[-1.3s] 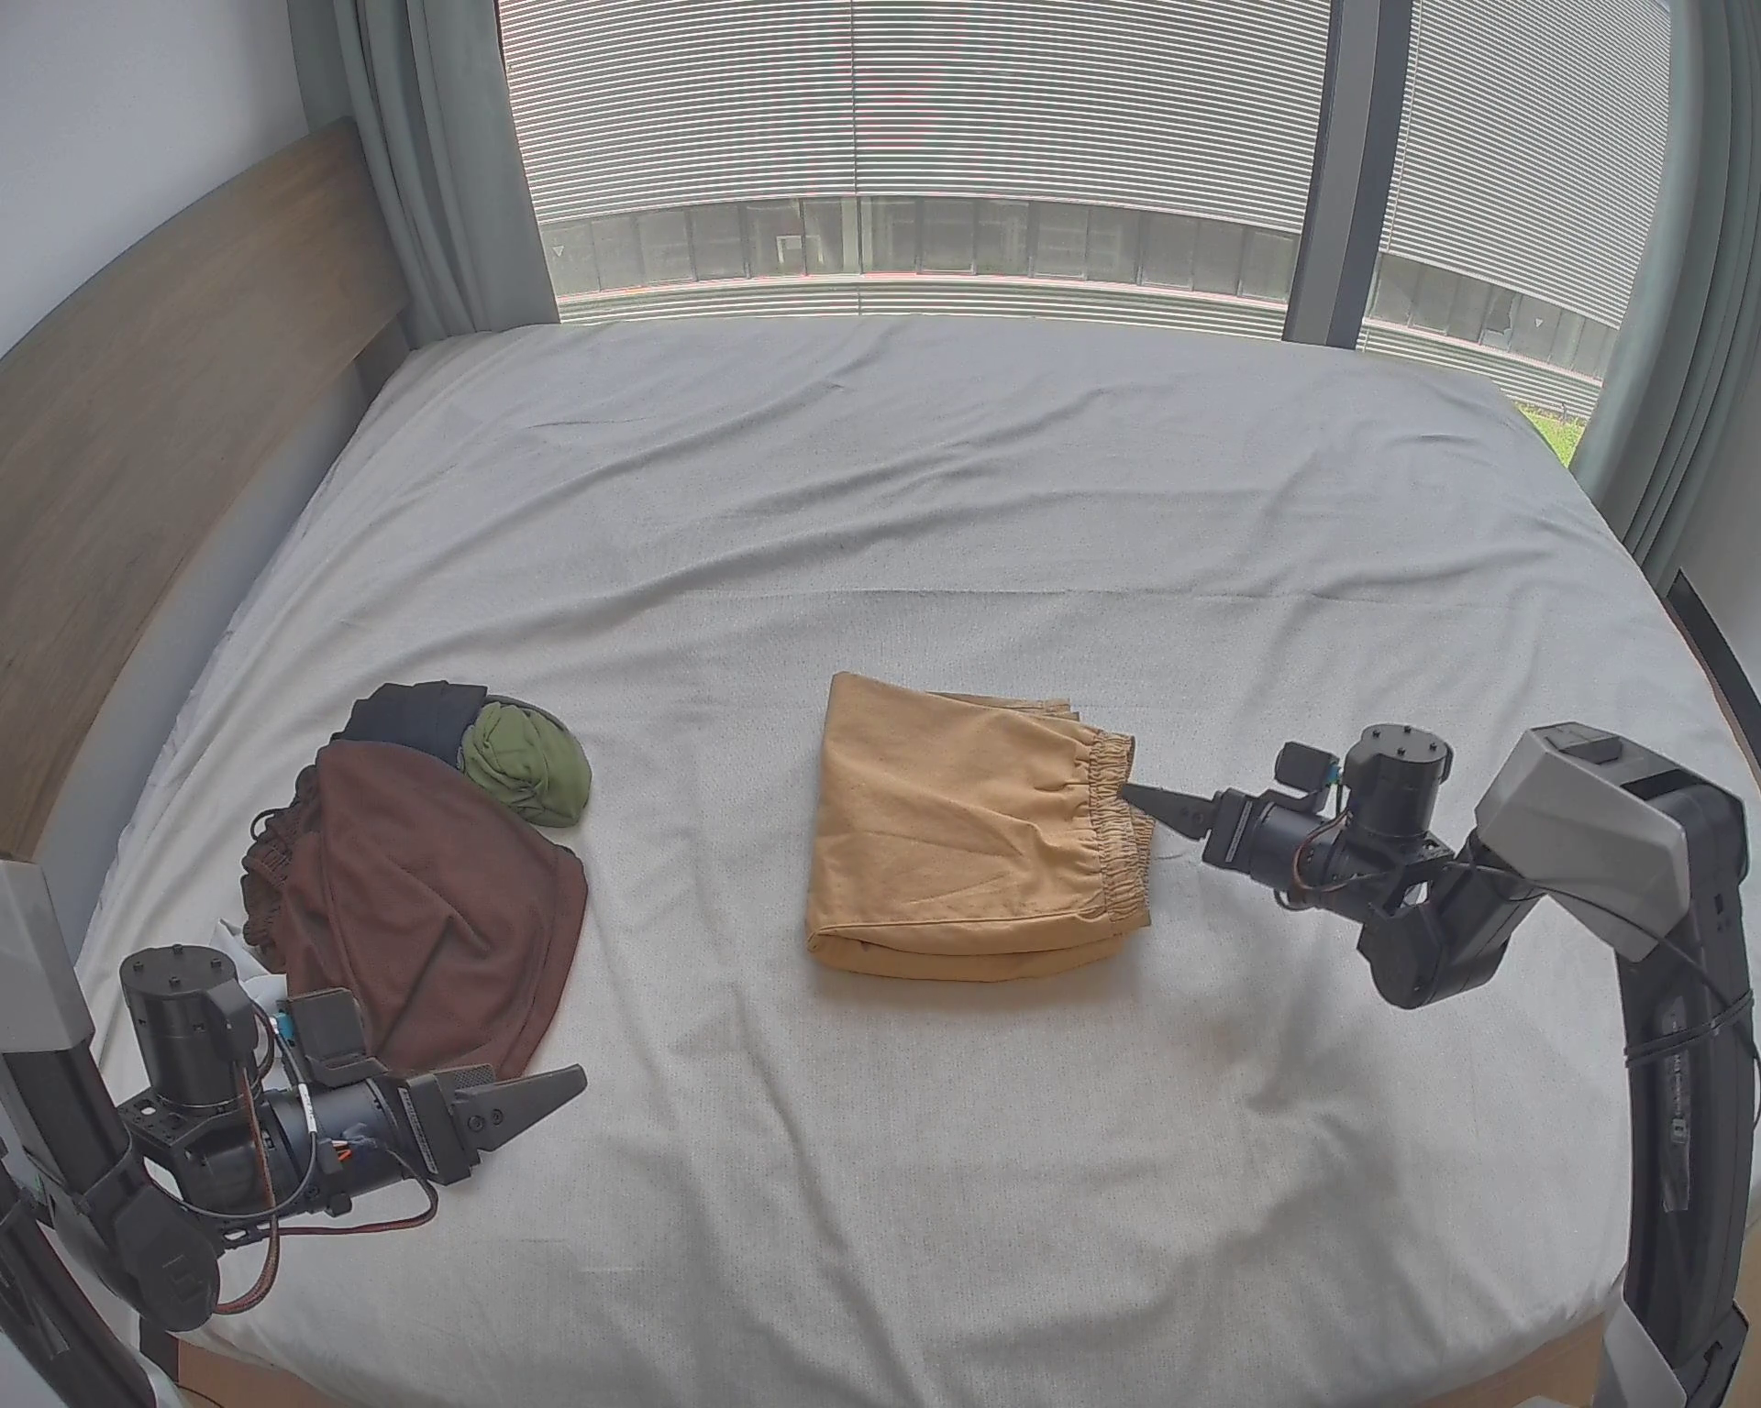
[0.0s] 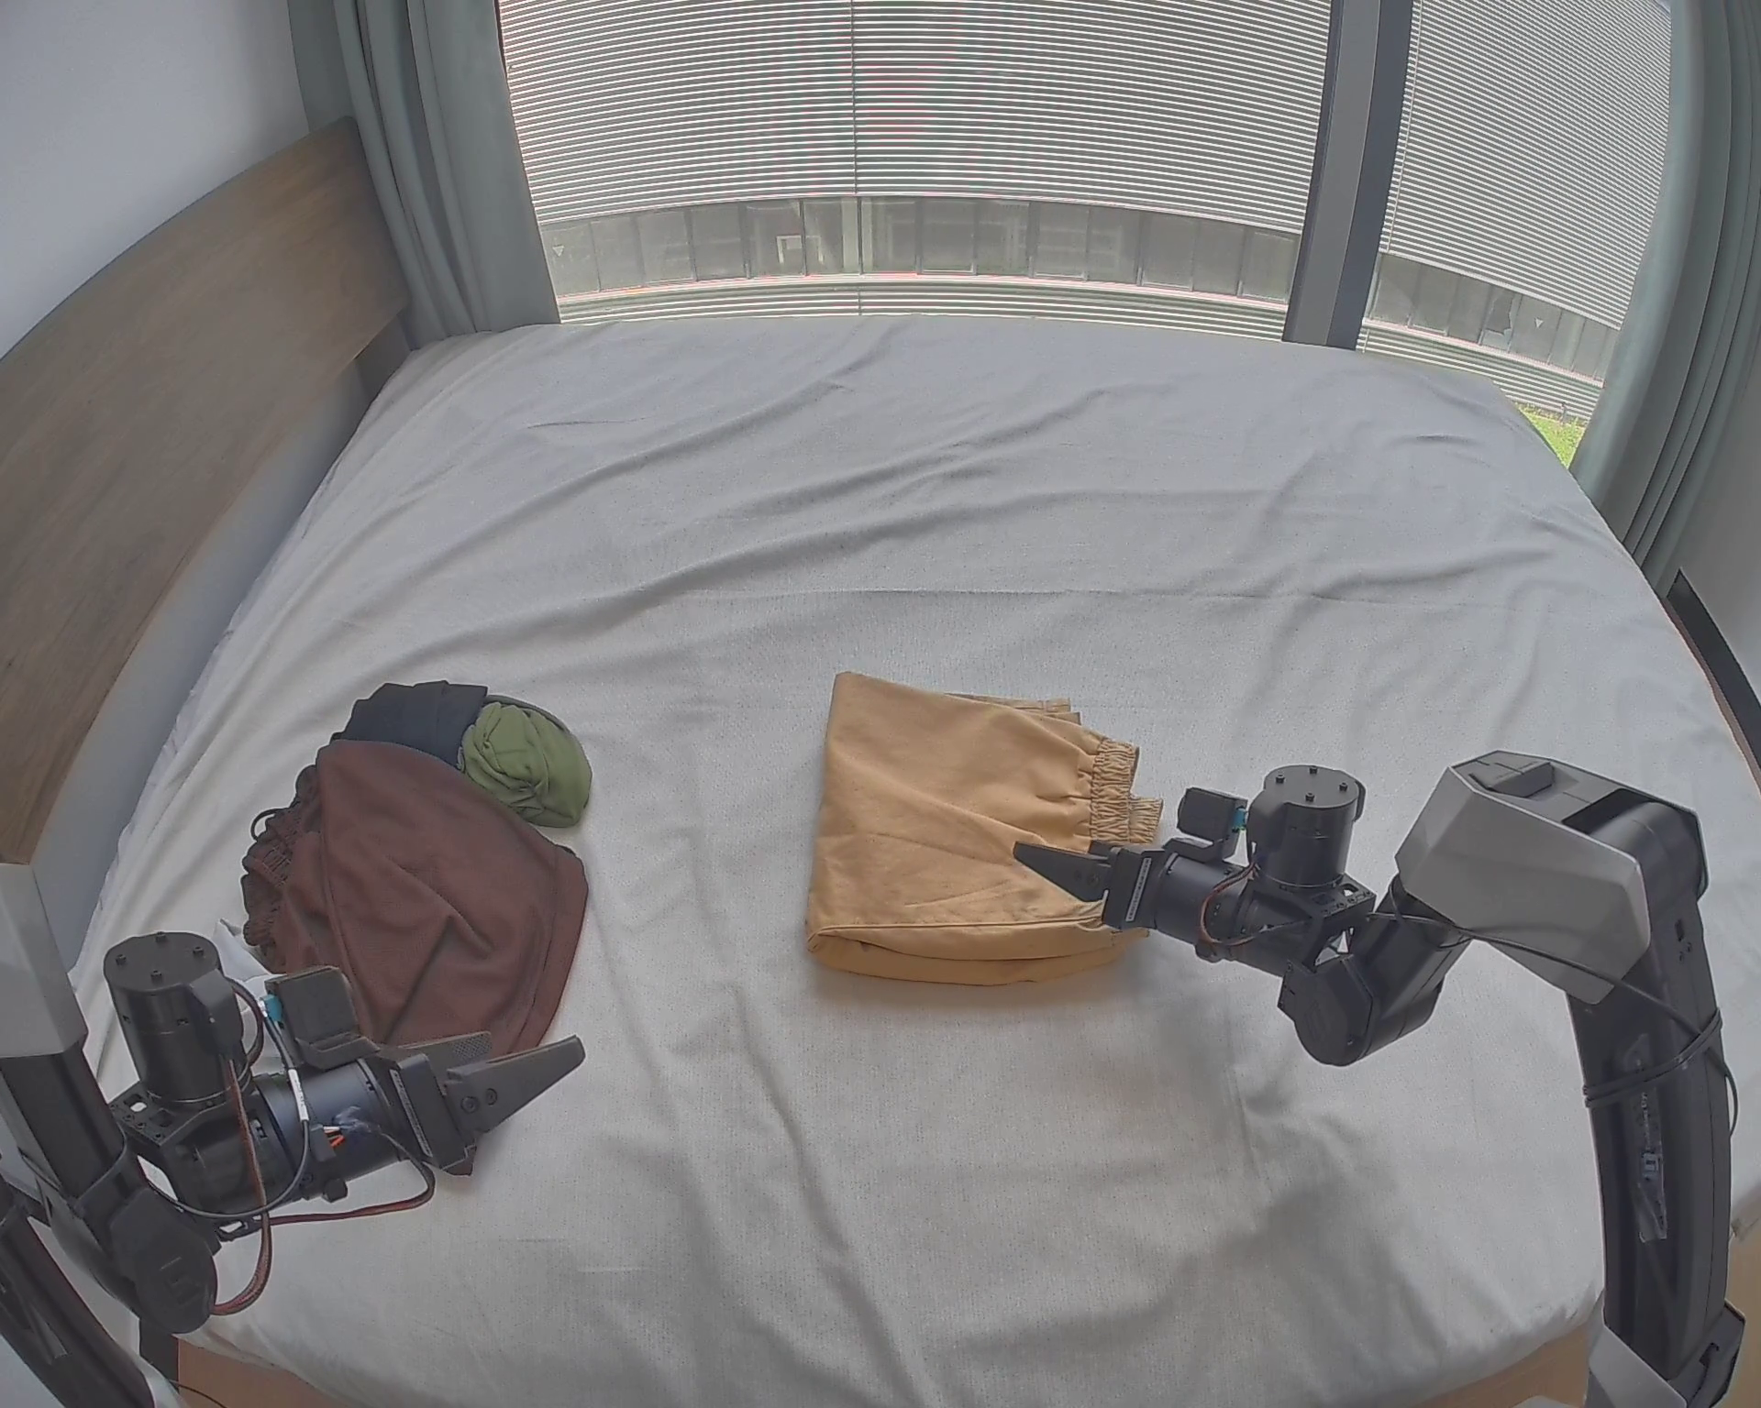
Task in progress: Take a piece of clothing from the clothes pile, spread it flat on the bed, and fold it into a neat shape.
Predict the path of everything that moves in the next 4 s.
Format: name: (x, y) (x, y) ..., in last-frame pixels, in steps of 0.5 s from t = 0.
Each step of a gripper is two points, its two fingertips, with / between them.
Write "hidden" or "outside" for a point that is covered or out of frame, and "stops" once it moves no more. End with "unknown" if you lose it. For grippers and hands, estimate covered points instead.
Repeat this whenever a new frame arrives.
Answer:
robot's left gripper: (489, 1037)/(575, 1048) (531, 995)/(616, 1022) (445, 936)/(550, 1002) (274, 1073)/(352, 1185) (173, 1137)/(239, 1273) (134, 1172)/(236, 1284) (68, 1164)/(181, 1228) (75, 1177)/(198, 1245) (76, 1177)/(201, 1247)
robot's right gripper: (1022, 843)/(1095, 843) (1144, 754)/(1223, 757) (1413, 806)/(1476, 793) (1602, 938)/(1638, 885) (1639, 1203)/(1688, 1102) (1694, 1140)/outside (1696, 1138)/outside (1671, 1164)/(1759, 1108) (1665, 1170)/(1755, 1108)

